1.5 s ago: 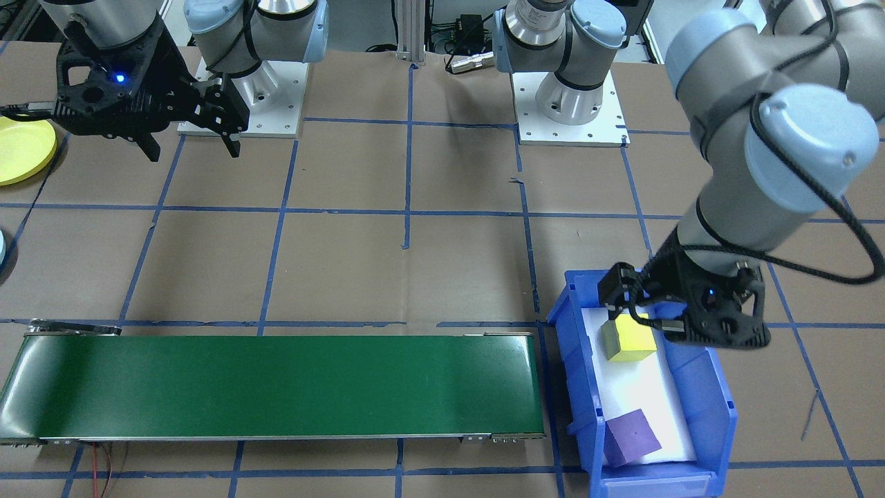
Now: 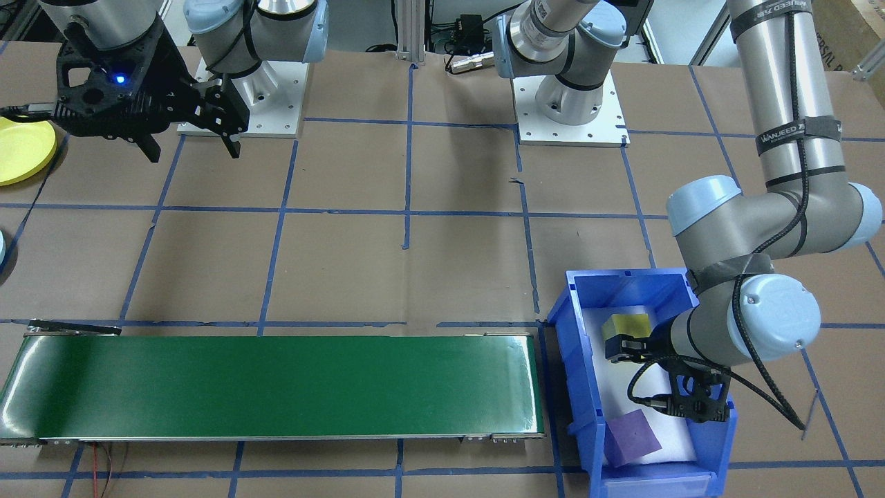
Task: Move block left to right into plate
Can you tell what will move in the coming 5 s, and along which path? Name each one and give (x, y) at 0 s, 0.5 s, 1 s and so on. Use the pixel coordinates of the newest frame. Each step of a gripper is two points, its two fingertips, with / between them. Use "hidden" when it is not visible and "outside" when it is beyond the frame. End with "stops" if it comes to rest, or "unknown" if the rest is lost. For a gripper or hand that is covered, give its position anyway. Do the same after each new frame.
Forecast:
yellow block: (628, 336) (628, 336) (628, 336) (640, 348) (657, 364) (623, 375) (549, 381) (494, 387) (478, 389) (457, 390) (434, 390)
right gripper: (610, 356)/(664, 362) (609, 351)/(660, 357) (609, 347)/(656, 351) (619, 355)/(669, 358) (632, 366)/(688, 369) (597, 374)/(653, 378) (523, 380)/(576, 385) (473, 379)/(528, 386) (469, 364)/(534, 375) (532, 372)/(597, 390) (629, 393)/(687, 419)

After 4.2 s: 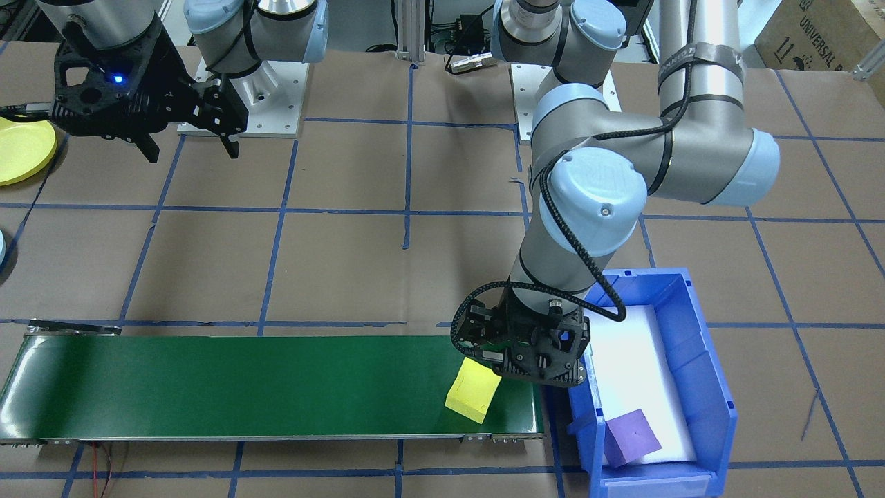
yellow block: (473, 390) (450, 390) (426, 390) (404, 390) (387, 390) (364, 390) (336, 391) (310, 391) (288, 391) (264, 391) (239, 391)
purple block: (631, 437) (631, 437) (631, 437) (631, 437) (631, 437) (638, 427) (652, 408) (637, 391) (565, 379) (510, 373) (483, 380)
left gripper: (153, 162)/(235, 158) (152, 163)/(233, 159) (150, 163)/(231, 159) (149, 163)/(230, 159) (149, 164)/(230, 160) (149, 165)/(230, 160) (149, 165)/(230, 160) (149, 165)/(230, 161) (148, 166)/(230, 161) (128, 195)/(208, 191) (75, 268)/(153, 264)
right gripper: (467, 358)/(536, 371) (564, 379)/(627, 400) (631, 397)/(683, 427) (632, 408)/(669, 448) (623, 414)/(656, 451) (625, 406)/(660, 441) (637, 386)/(678, 419) (620, 371)/(666, 401) (541, 364)/(592, 389) (490, 346)/(547, 366) (479, 312)/(546, 326)

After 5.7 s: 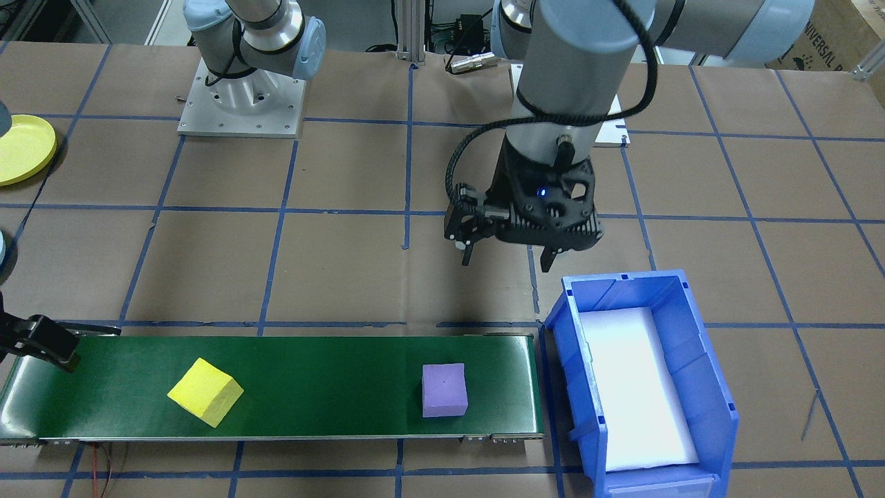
yellow block: (205, 391) (188, 391) (165, 392) (140, 393) (124, 393) hidden hidden hidden hidden (1, 138) (1, 145)
purple block: (444, 390) (428, 390) (403, 390) (377, 390) (352, 390) (328, 390) (305, 390) (281, 390) (257, 391) (233, 391) (211, 391)
left gripper: (3, 371)/(76, 367) (16, 389)/(90, 385) (36, 392)/(104, 396) (57, 393)/(118, 406) (69, 393)/(127, 412) outside outside outside outside outside outside
right gripper: (465, 264)/(545, 271) (490, 202)/(573, 210) (511, 183)/(593, 190) (533, 170)/(611, 175) (547, 162)/(623, 166) stops

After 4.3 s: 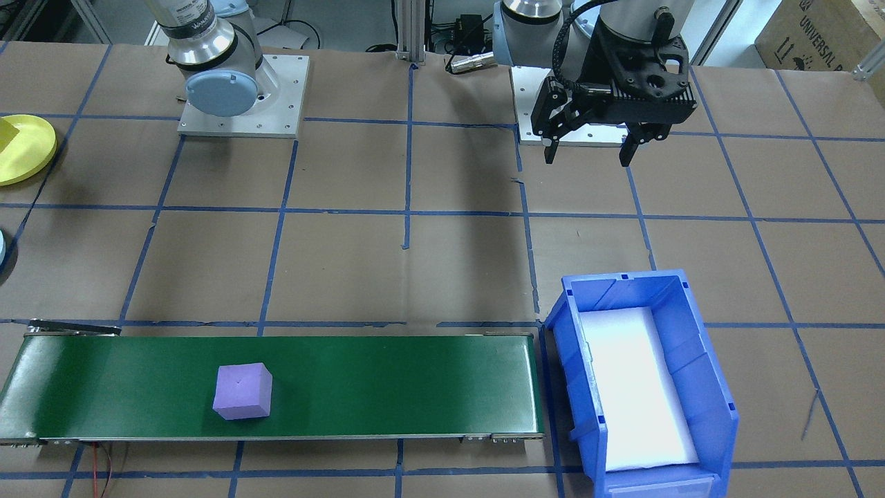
purple block: (242, 391) (219, 391) (197, 391) (173, 391) (148, 391) (124, 391) (104, 391) (86, 391) (77, 391) hidden hidden
left gripper: outside outside outside outside outside (14, 365)/(80, 364) (19, 375)/(86, 371) (27, 389)/(93, 381) (30, 396)/(97, 386) outside outside

